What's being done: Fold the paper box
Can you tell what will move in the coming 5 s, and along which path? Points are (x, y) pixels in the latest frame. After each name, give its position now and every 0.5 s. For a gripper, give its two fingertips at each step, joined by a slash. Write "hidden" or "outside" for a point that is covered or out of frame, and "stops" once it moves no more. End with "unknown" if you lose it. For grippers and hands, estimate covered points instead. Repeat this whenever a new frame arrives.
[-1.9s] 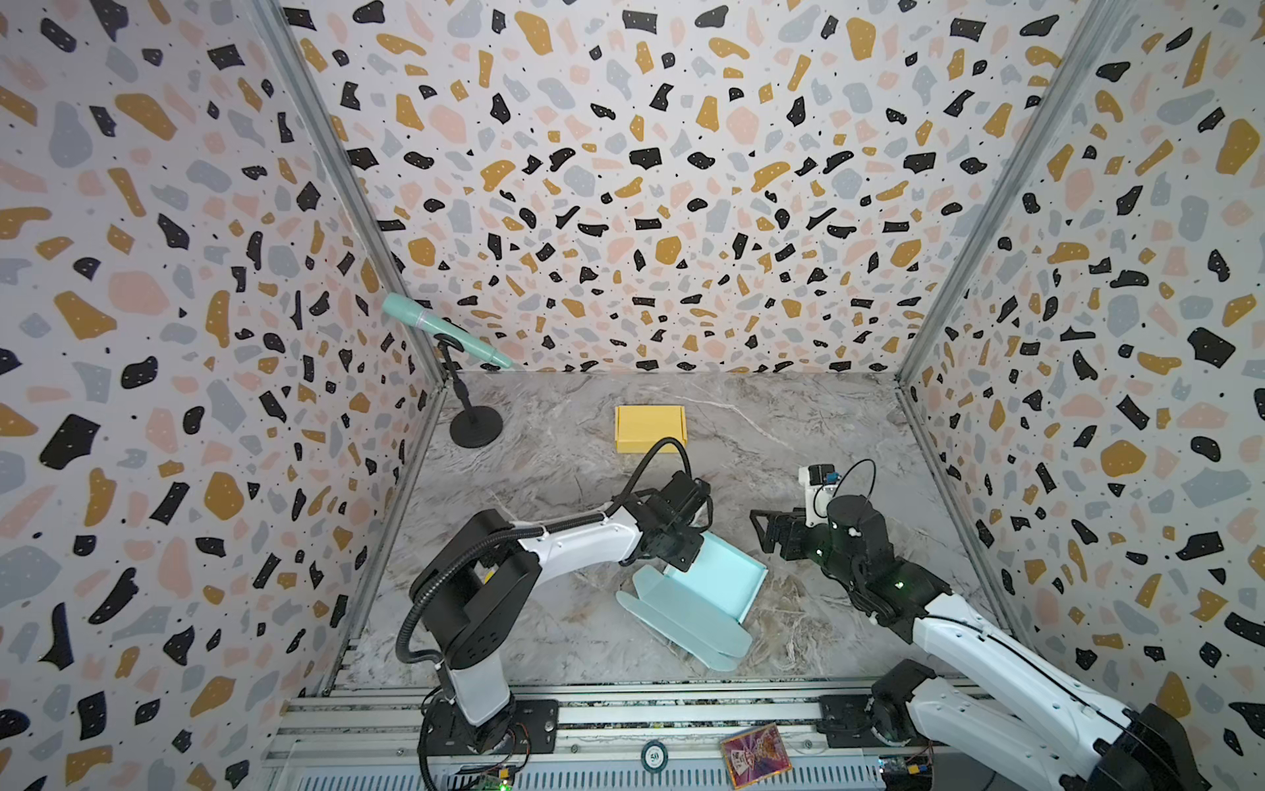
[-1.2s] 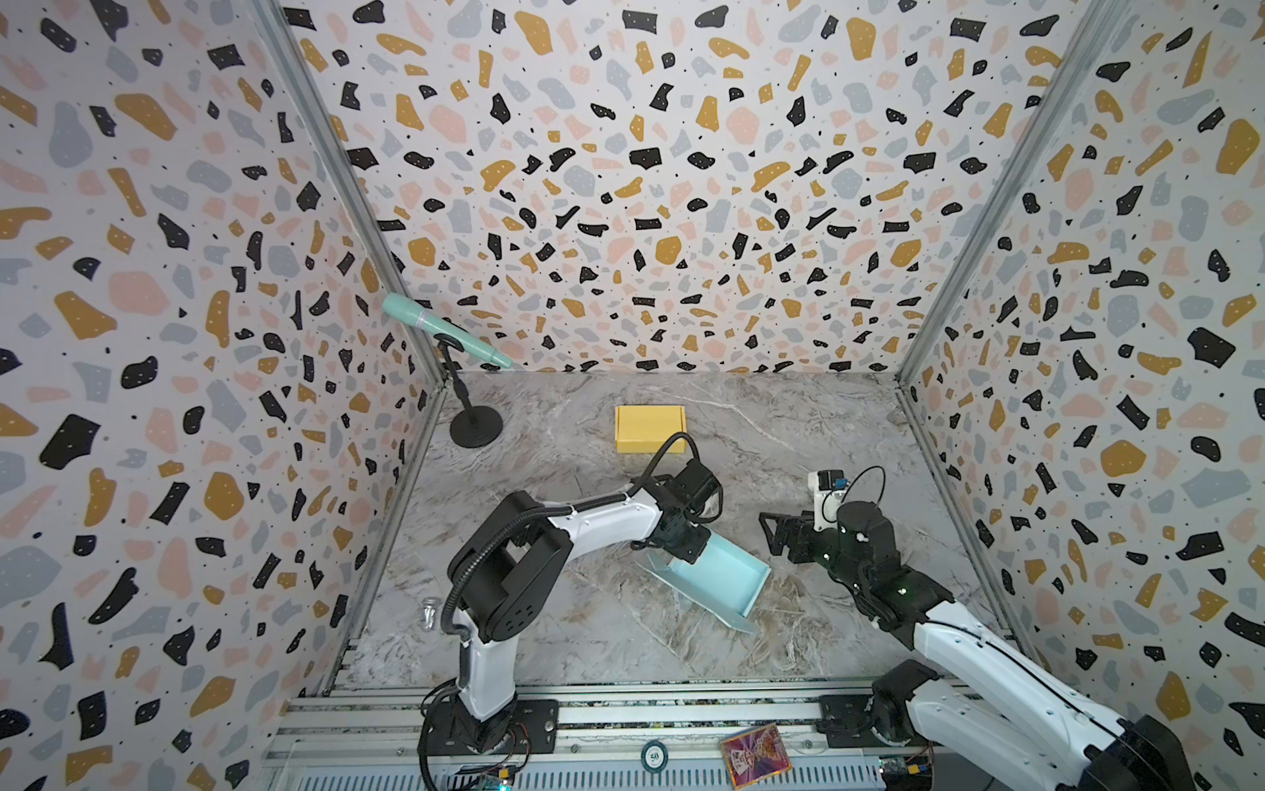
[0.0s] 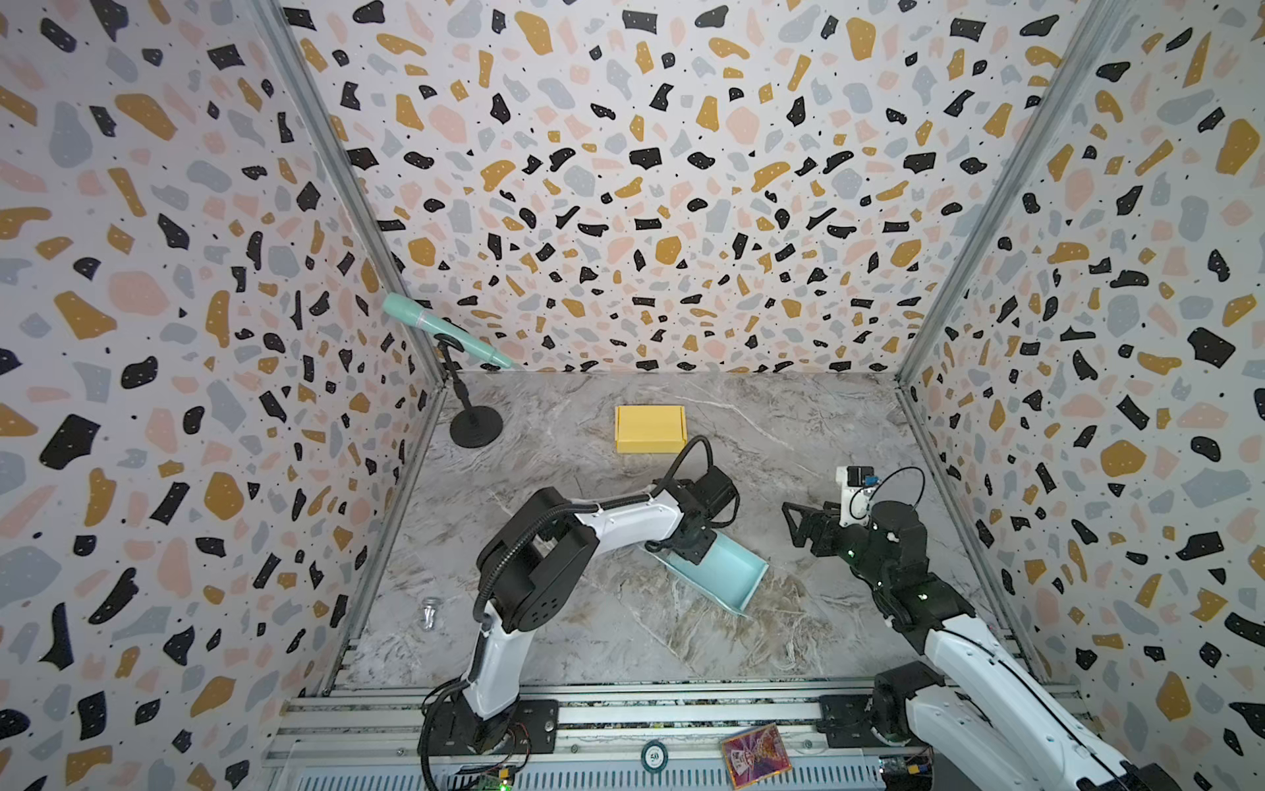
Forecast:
right gripper: (781, 504)/(797, 546) (779, 506)/(797, 546) (781, 504)/(797, 546) (781, 504)/(797, 546) (777, 506)/(794, 547) (772, 509)/(790, 550) (769, 512)/(789, 554) (769, 512)/(789, 554) (769, 512)/(789, 554) (779, 507)/(782, 542) (790, 500)/(774, 528)

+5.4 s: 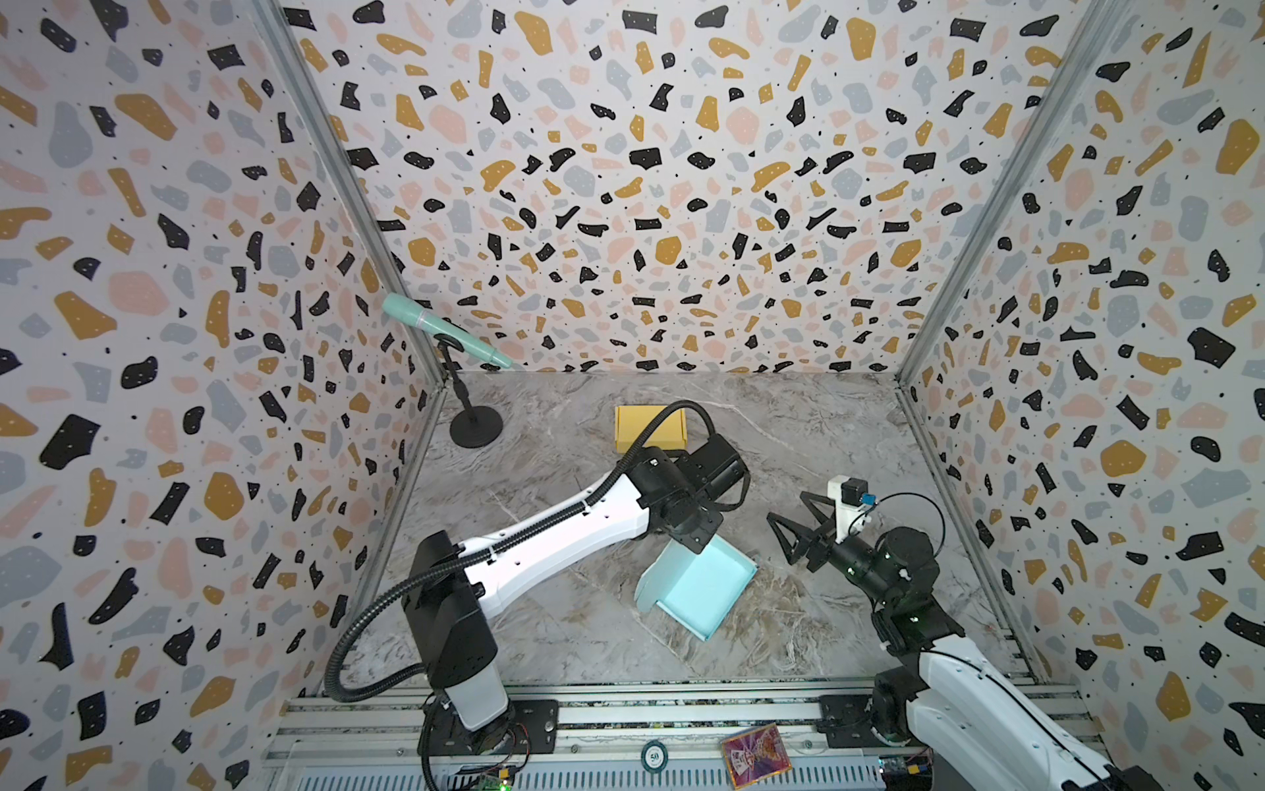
mint paper box: (698, 583) (694, 584) (688, 585) (682, 585) (678, 583) (678, 583) (678, 583) (678, 583) (681, 574) (686, 562) (690, 550)
left gripper: (700, 552)/(692, 546) (697, 557)/(689, 551) (688, 560)/(680, 554) (677, 561)/(669, 555) (668, 554)/(660, 550) (668, 554)/(660, 550) (668, 554)/(660, 550) (668, 554)/(660, 550) (668, 542)/(659, 545) (668, 528)/(656, 540) (668, 514)/(654, 534)
right gripper: (800, 494)/(767, 516) (786, 483)/(755, 517) (770, 481)/(742, 522) (756, 480)/(733, 524) (748, 474)/(724, 521) (724, 491)/(711, 536) (710, 501)/(699, 531) (704, 512)/(696, 530) (714, 514)/(705, 529) (727, 513)/(717, 527) (739, 512)/(729, 526)

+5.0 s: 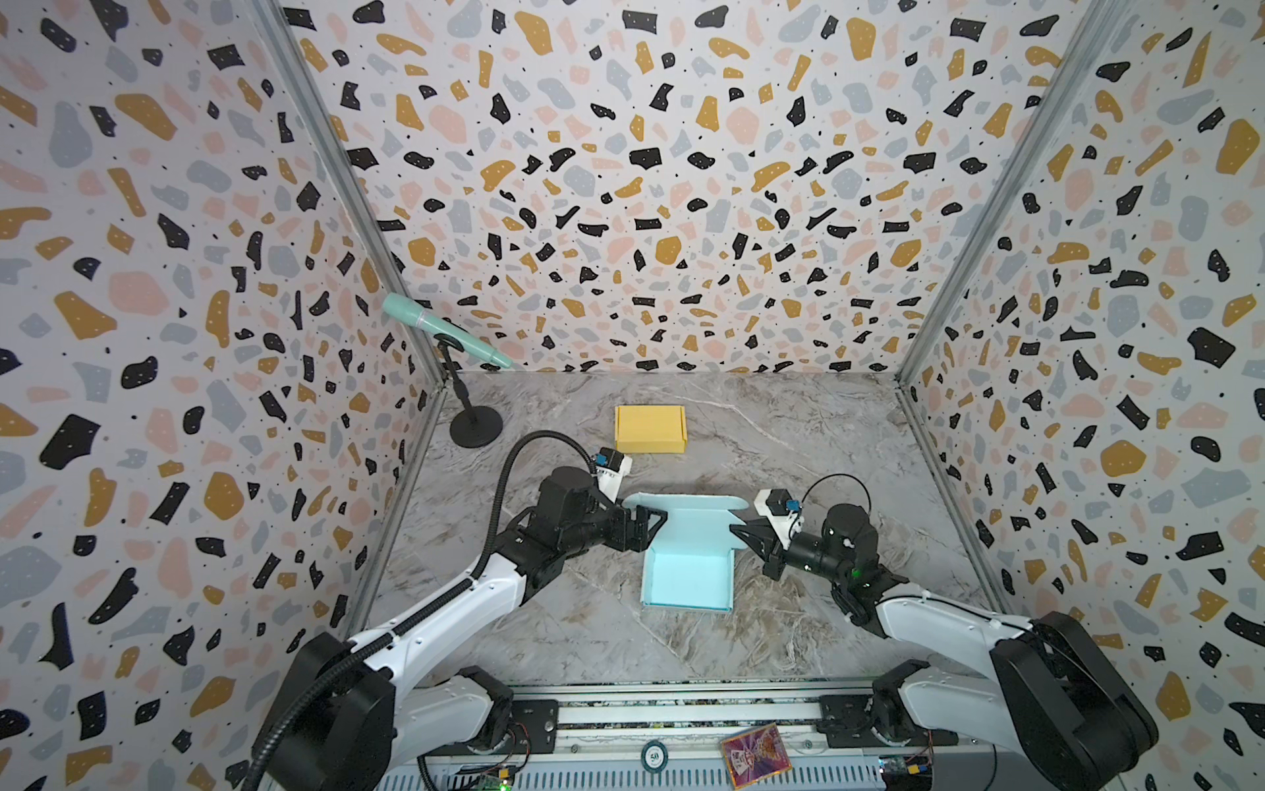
mint paper box: (690, 550) (693, 549) (696, 548) (697, 547) (697, 546) (696, 544) (698, 543) (697, 538) (694, 531) stops
right gripper: (739, 512)/(729, 526) (742, 511)/(732, 524) (744, 511)/(734, 521) (745, 510)/(735, 519) (743, 508)/(733, 518) (741, 507)/(732, 516) (739, 502)/(729, 512) (737, 494)/(729, 502) stops

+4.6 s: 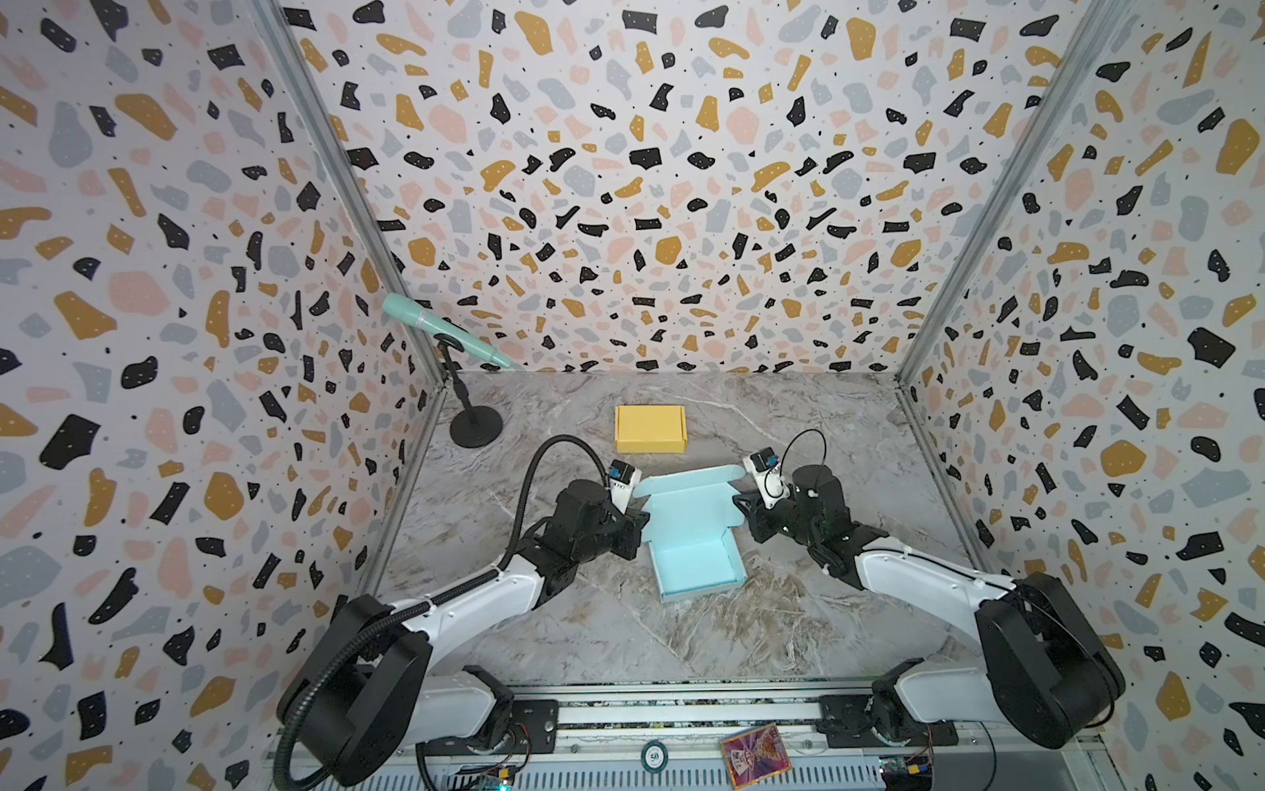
mint paper box: (694, 528) (691, 522) (691, 508) (690, 500) (687, 507) (682, 521) (679, 533) (683, 543) (687, 552) stops
left gripper: (650, 512)/(644, 522) (649, 504)/(645, 515) (651, 490)/(649, 503) (653, 483)/(651, 497) (651, 493)/(650, 507) (645, 507)/(646, 522) (640, 517)/(642, 533) (642, 525)/(644, 542) (645, 532)/(647, 550) stops
right gripper: (739, 490)/(731, 498) (735, 488)/(728, 496) (731, 479)/(726, 487) (729, 476)/(722, 484) (726, 487)/(719, 495) (721, 502)/(715, 511) (719, 514)/(714, 523) (723, 526)/(716, 534) (728, 541)/(720, 548) (737, 545)/(725, 553) (737, 546)/(725, 556)

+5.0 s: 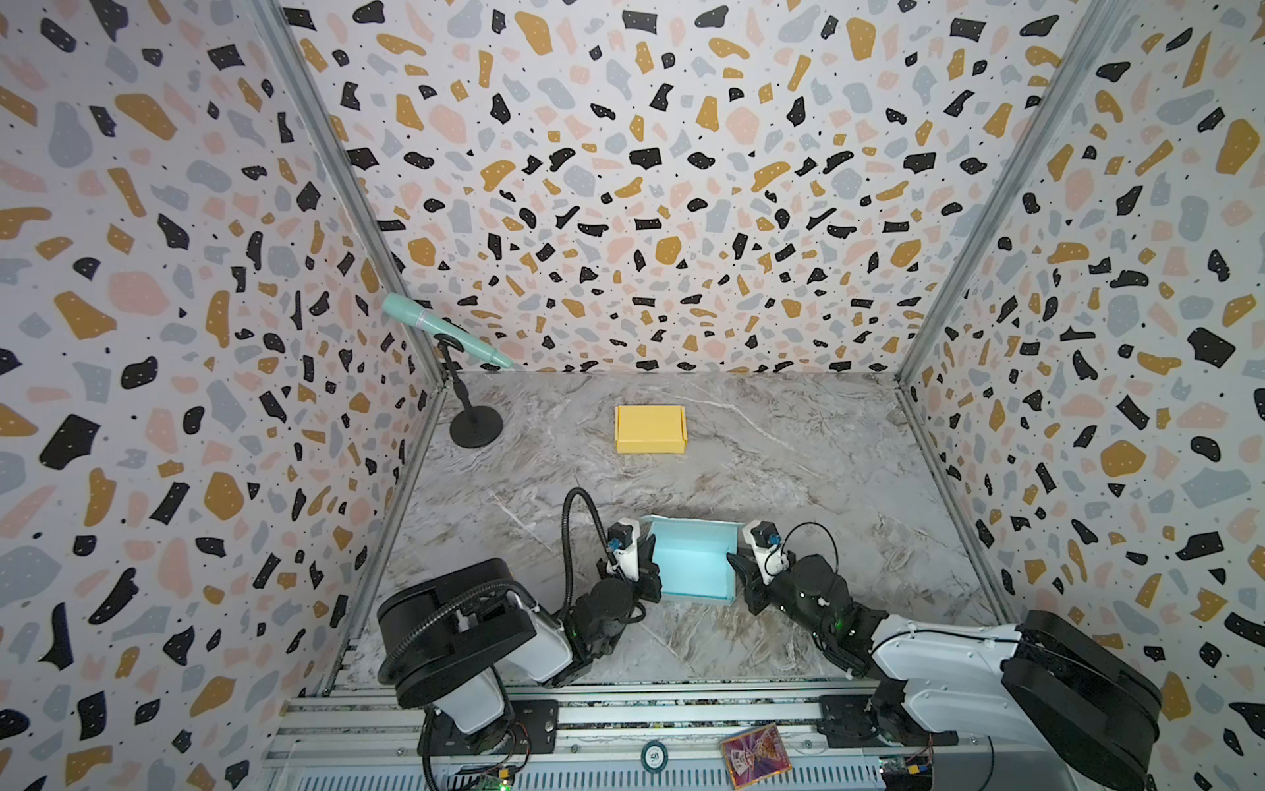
mint paper box: (694, 558) (700, 561) (706, 563) (707, 562) (708, 562) (708, 564) (711, 566) (718, 569) (719, 574) stops
left gripper: (652, 538)/(654, 556) (657, 540)/(659, 558) (661, 542)/(663, 560) (663, 541)/(664, 558) (665, 540)/(665, 558) (667, 540)/(667, 558) (671, 541)/(671, 559) (674, 547)/(674, 564) (676, 549)/(677, 567) stops
right gripper: (737, 546)/(725, 556) (748, 549)/(732, 561) (761, 548)/(742, 562) (788, 533)/(771, 541) (786, 538)/(772, 543) (767, 550)/(758, 556) (765, 549)/(757, 555) (771, 549)/(765, 557) (769, 564)/(764, 572) stops

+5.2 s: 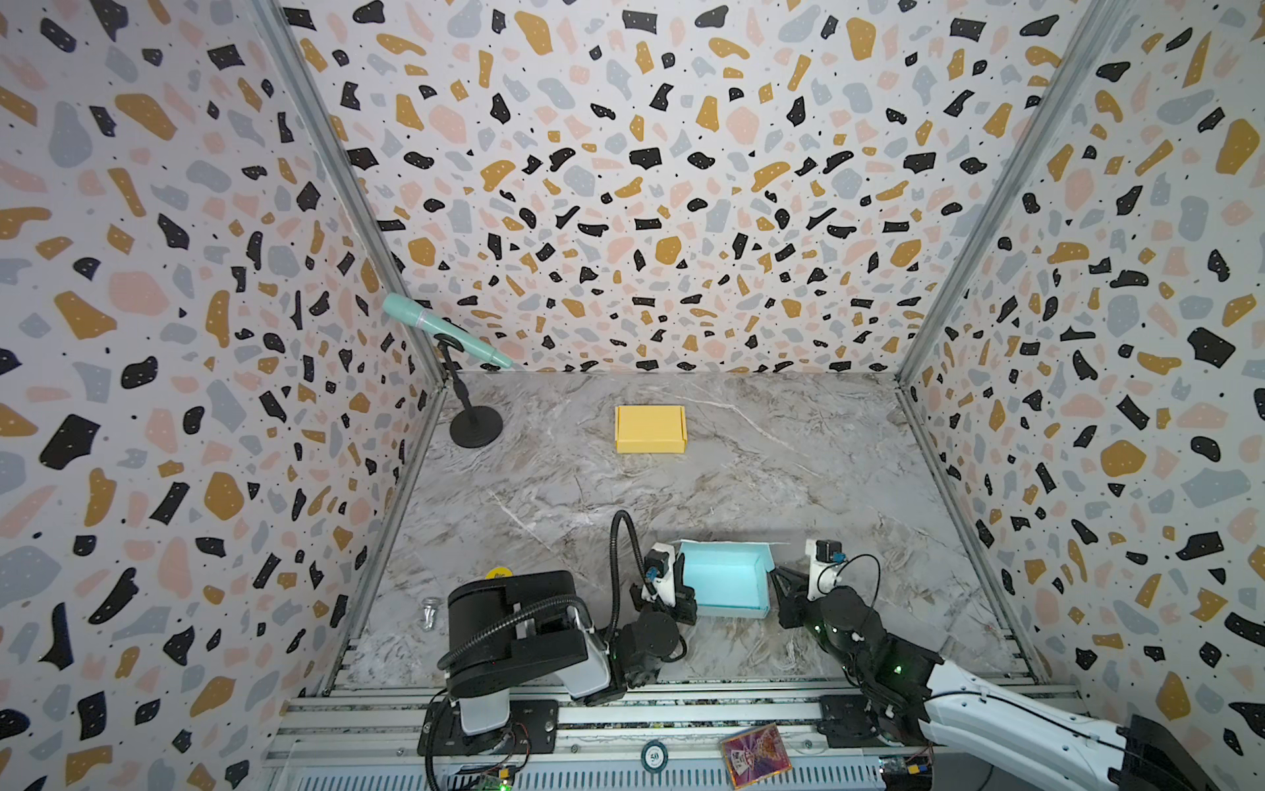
mint paper box: (725, 577) (731, 587) (731, 594) (730, 604) (720, 594) (706, 575) (696, 558) stops
left gripper: (682, 558)/(684, 575) (686, 566)/(688, 583) (696, 566)/(689, 583) (692, 569)/(685, 586) (680, 560)/(675, 577) (665, 546)/(662, 563) (652, 534)/(650, 550) stops
right gripper: (779, 566)/(771, 573) (787, 562)/(777, 568) (787, 567)/(778, 571) (785, 566)/(776, 571) (786, 561)/(775, 567) (788, 553)/(775, 559) (782, 547)/(768, 553) (770, 533)/(757, 539) (760, 528)/(748, 534) (754, 533)/(742, 539) (751, 536)/(739, 542)

